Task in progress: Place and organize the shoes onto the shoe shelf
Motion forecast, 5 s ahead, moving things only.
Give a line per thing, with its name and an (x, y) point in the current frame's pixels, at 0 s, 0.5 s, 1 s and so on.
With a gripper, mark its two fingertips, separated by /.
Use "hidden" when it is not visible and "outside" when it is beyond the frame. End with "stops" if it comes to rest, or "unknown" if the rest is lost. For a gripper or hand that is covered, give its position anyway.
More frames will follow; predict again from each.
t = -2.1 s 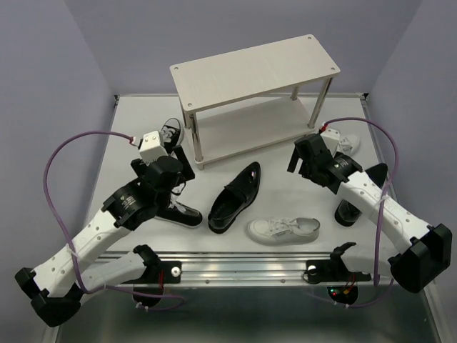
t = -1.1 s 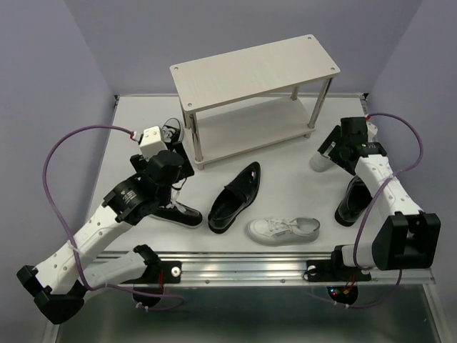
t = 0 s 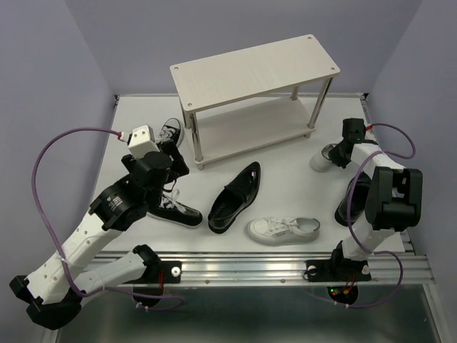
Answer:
white sneaker: (335, 152) (338, 143) (359, 106) (357, 51) (319, 32) (285, 40) (273, 48) (261, 53) (278, 51) (298, 48) (296, 47)
robot's left gripper: (154, 165)/(180, 157) (155, 161)/(182, 153) (158, 151)/(186, 144) (153, 151)/(182, 144) (151, 151)/(179, 144) (150, 153)/(177, 144) (151, 153)/(178, 144) (154, 155)/(181, 146) (154, 155)/(181, 146) (153, 157)/(180, 148) (151, 157)/(177, 148)
robot's right gripper: (333, 161)/(333, 161) (343, 155)/(343, 155) (365, 124)/(365, 124) (367, 72)/(367, 72) (326, 45)/(326, 45) (295, 59)/(295, 59) (291, 63)/(291, 63) (269, 69)/(269, 69) (292, 66)/(292, 66) (310, 63)/(310, 63) (315, 59)/(315, 59)

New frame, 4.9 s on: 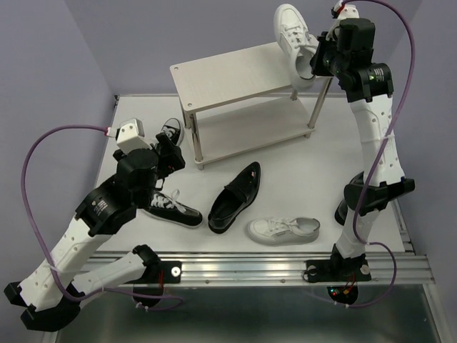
white sneaker: (296, 47) (298, 46) (298, 49) (296, 57) stops
white sneaker: (283, 231) (283, 231) (283, 231) (283, 231) (283, 231) (283, 231) (283, 231) (283, 231) (282, 230) (283, 214) (303, 188)
robot's left gripper: (151, 157)/(178, 148) (151, 159)/(177, 149) (151, 159)/(178, 149) (152, 159)/(178, 149) (155, 156)/(182, 147) (148, 150)/(175, 140) (154, 148)/(181, 138) (159, 150)/(186, 142) stops
robot's right gripper: (314, 60)/(314, 60) (320, 58)/(320, 58) (314, 50)/(327, 50) (307, 41)/(334, 41) (315, 90)/(342, 91) (295, 172)/(317, 179) (294, 204)/(317, 212) (302, 218)/(318, 224) (310, 222)/(312, 223) (311, 209)/(311, 209) (319, 198)/(319, 198)

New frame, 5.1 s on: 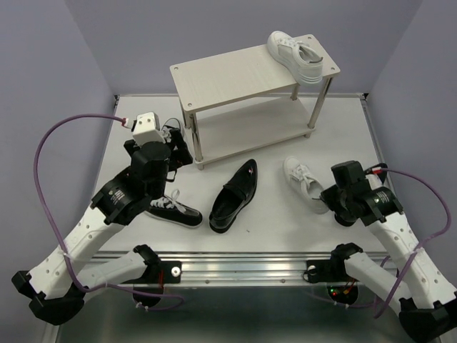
white sneaker: (306, 184) (290, 192) (289, 189) (289, 189) (293, 179) (292, 173) (276, 146) (268, 88) (270, 53) (273, 44) (273, 48)
robot's left gripper: (156, 150)/(184, 143) (157, 150)/(185, 143) (165, 149)/(193, 142) (167, 148)/(194, 141) (167, 148)/(194, 141) (162, 147)/(189, 140) (158, 148)/(186, 140) (154, 148)/(181, 140) (152, 150)/(180, 141) stops
robot's right gripper: (322, 197)/(322, 197) (299, 202)/(305, 210) (304, 193)/(315, 200) (304, 200)/(313, 203) (310, 193)/(310, 193) (312, 183)/(312, 183) (303, 160)/(303, 160) (299, 100)/(299, 100) (291, 76)/(291, 76) (294, 68)/(294, 68) (291, 74)/(291, 74)

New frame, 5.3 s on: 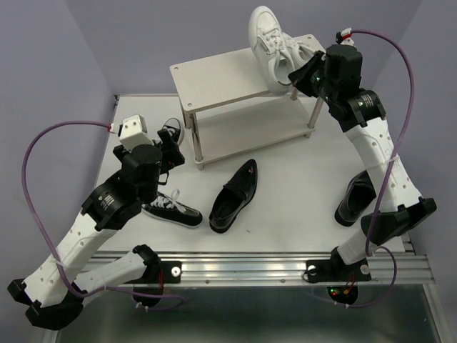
white sneaker: (272, 51) (267, 62) stops
black canvas sneaker: (171, 210) (171, 210) (171, 210) (171, 210) (171, 210) (171, 210) (170, 209) (160, 161) (158, 105) (189, 81) (197, 74)
robot's left gripper: (148, 153)/(175, 144) (145, 154)/(172, 144) (145, 158)/(172, 148) (142, 178)/(165, 166) (161, 211)/(179, 196) (170, 216)/(185, 203) (175, 210)/(175, 210) (160, 179)/(160, 179) (158, 116)/(158, 116) (193, 89)/(193, 89) (199, 88)/(199, 88)
robot's right gripper: (291, 74)/(291, 75) (285, 61)/(294, 67) (284, 49)/(303, 63) (329, 74)/(352, 86) (304, 105)/(329, 115) (302, 108)/(327, 118) (300, 113)/(325, 122) (300, 116)/(325, 124) (302, 116)/(328, 124) (302, 122)/(329, 130) (305, 124)/(331, 132)

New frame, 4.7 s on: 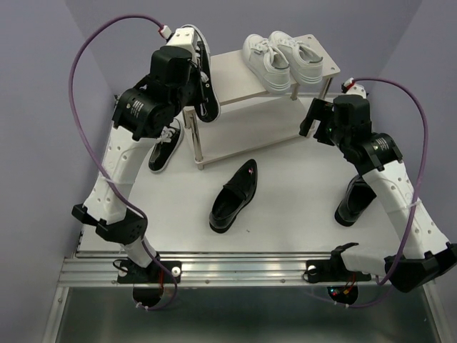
black canvas sneaker: (166, 145) (166, 145) (166, 145) (166, 145) (166, 145) (166, 145) (166, 145) (165, 146) (168, 162) (179, 185) (181, 191)
robot's left gripper: (199, 88)/(199, 88) (198, 87)/(198, 87) (201, 84)/(201, 84) (197, 77)/(207, 76) (177, 65)/(203, 61) (125, 128)/(147, 118) (140, 155)/(161, 147) (154, 158)/(156, 158) (158, 183)/(158, 183) (184, 199)/(184, 199) (180, 190)/(195, 175)
robot's right gripper: (303, 124)/(329, 131) (306, 124)/(333, 132) (309, 127)/(335, 136) (311, 128)/(337, 137) (311, 131)/(337, 141) (309, 134)/(335, 143) (306, 135)/(332, 145) (307, 137)/(332, 147) (303, 139)/(328, 148) (278, 159)/(300, 164) (242, 186)/(265, 182)

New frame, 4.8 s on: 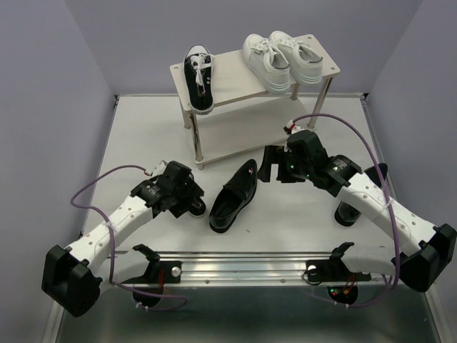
black canvas sneaker: (181, 191) (181, 191) (181, 191) (181, 191) (182, 190) (180, 177) (189, 154) (205, 111) (225, 65) (244, 40) (234, 52)
robot's left gripper: (187, 207)/(201, 194) (126, 154)/(141, 136) (101, 147)/(119, 128) (106, 152)/(123, 134) (105, 154)/(123, 136) (92, 142)/(110, 123) (87, 141)/(106, 122) (91, 144)/(110, 125) (96, 144)/(115, 126) (100, 145)/(119, 127) (104, 147)/(122, 130)
robot's right gripper: (257, 175)/(280, 175) (214, 197)/(237, 185) (190, 207)/(209, 191) (189, 209)/(199, 200) (193, 203)/(193, 203) (192, 184)/(192, 184) (211, 173)/(211, 173) (226, 140)/(226, 140) (239, 84)/(239, 84) (242, 71)/(242, 71) (237, 78)/(237, 78)

